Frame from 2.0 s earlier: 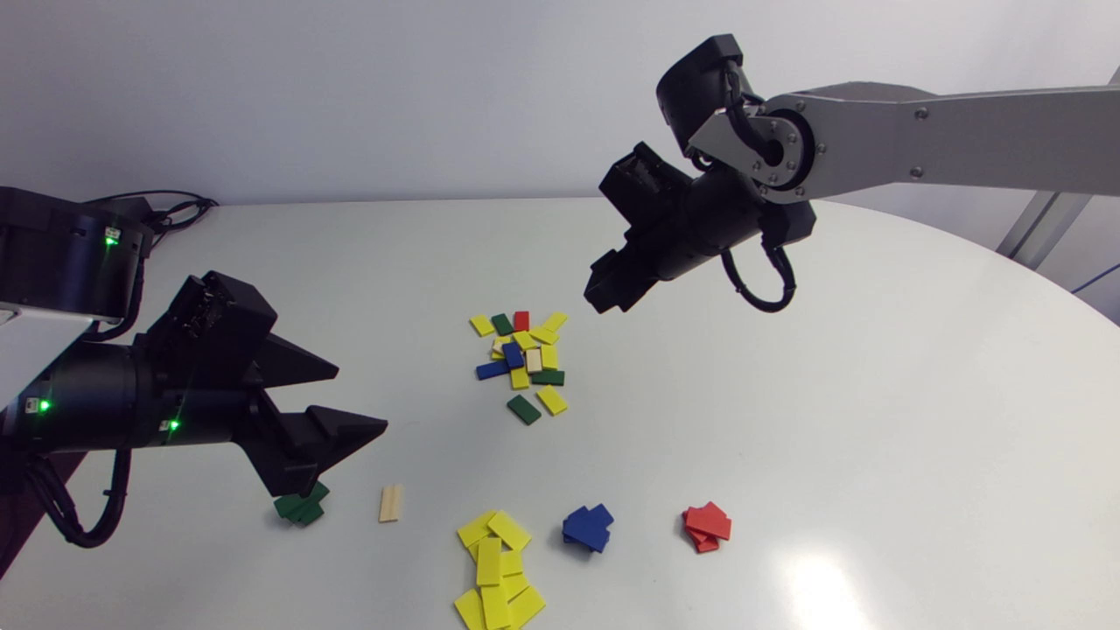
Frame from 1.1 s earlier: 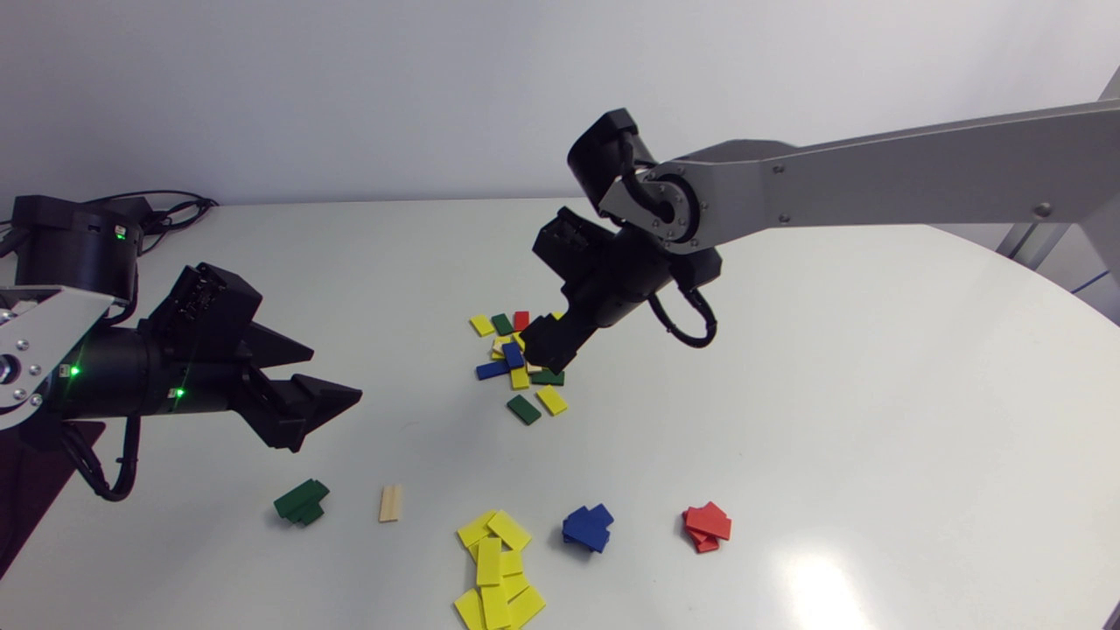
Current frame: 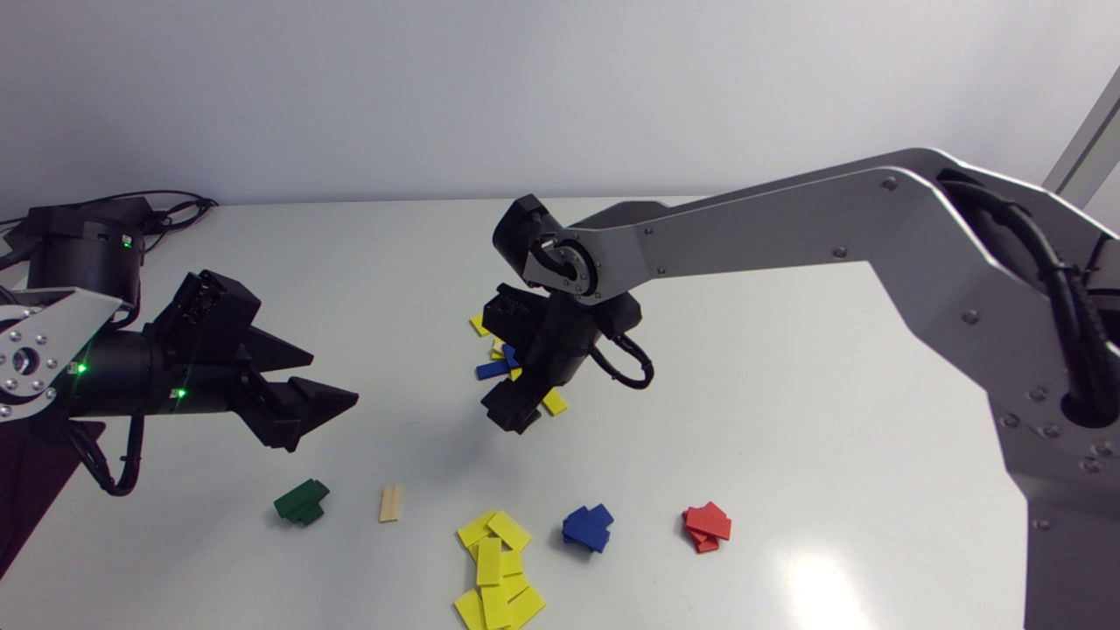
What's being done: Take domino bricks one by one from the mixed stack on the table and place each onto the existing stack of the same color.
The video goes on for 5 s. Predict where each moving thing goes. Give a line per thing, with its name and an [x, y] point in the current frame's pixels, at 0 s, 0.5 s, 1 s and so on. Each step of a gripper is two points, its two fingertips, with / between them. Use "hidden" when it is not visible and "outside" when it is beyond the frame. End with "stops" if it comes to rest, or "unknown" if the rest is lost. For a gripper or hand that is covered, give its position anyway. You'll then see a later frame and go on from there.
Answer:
robot's left gripper: [313, 365]/[359, 410] [306, 363]/[352, 408] [302, 363]/[347, 408] [297, 368]/[340, 414] [296, 375]/[339, 420] stops
robot's right gripper: [503, 436]/[540, 394] [500, 438]/[536, 399] [501, 442]/[538, 405] [500, 440]/[537, 405] [507, 437]/[540, 409] [515, 434]/[536, 417] [522, 431]/[538, 417] [530, 429]/[544, 416] stops

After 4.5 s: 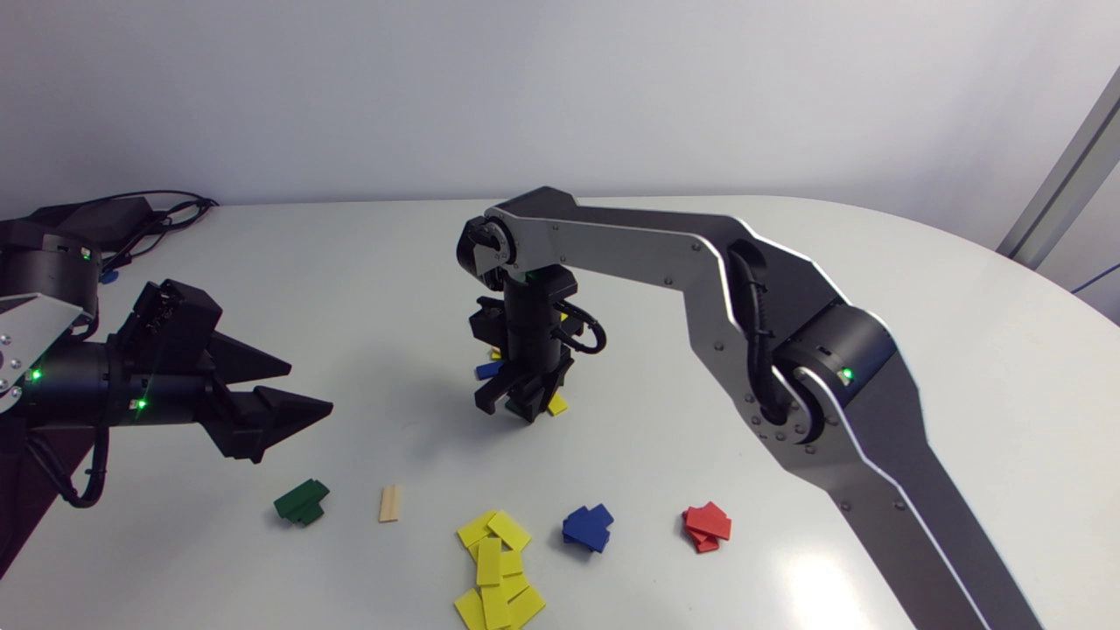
green domino brick: hidden hidden [490, 423] [475, 446] [459, 472] [451, 485] [443, 489] [436, 482] [432, 475] stops
robot's left gripper: [292, 375]/[335, 420] [295, 376]/[336, 423] [331, 384]/[357, 444] [406, 437]/[401, 522] [442, 435]/[425, 523] [447, 449]/[407, 546] [450, 450]/[410, 542] [452, 450]/[414, 534] [451, 457]/[422, 515] [437, 477]/[415, 514] [437, 479]/[419, 508]
robot's right gripper: [533, 426]/[542, 416] [537, 431]/[547, 421] [518, 438]/[526, 424] [498, 481]/[504, 465] [481, 500]/[487, 482] [474, 515]/[479, 497] [467, 519]/[472, 501] [457, 507]/[463, 488] [456, 504]/[462, 485] [452, 504]/[458, 485] [448, 509]/[454, 490]

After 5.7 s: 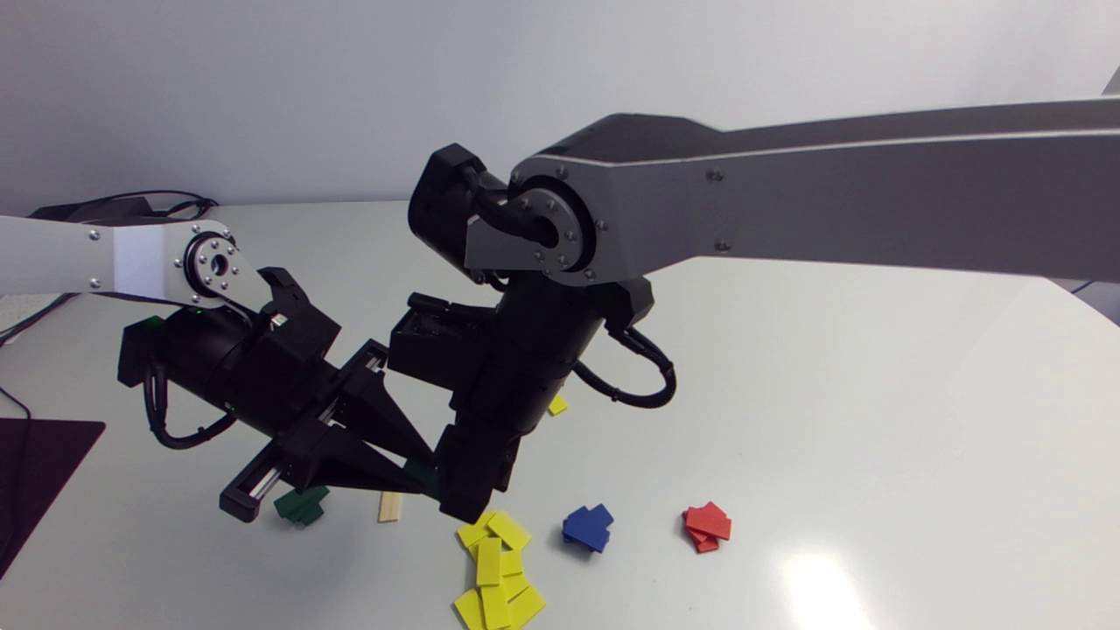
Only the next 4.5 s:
green domino brick: [429, 474] [396, 463] [363, 451] [321, 464] [289, 490] [283, 499] [282, 492] stops
robot's left gripper: [435, 480]/[421, 503] [424, 482]/[411, 503] [372, 435]/[365, 455] [326, 464]/[327, 484] [295, 493]/[296, 512] [291, 498]/[293, 518] [290, 486]/[292, 506] [290, 483]/[292, 502] [292, 476]/[295, 507] [295, 465]/[297, 521]
robot's right gripper: [446, 510]/[453, 492] [436, 523]/[456, 470] [475, 535]/[505, 455] [494, 555]/[521, 471] [500, 565]/[525, 479] stops

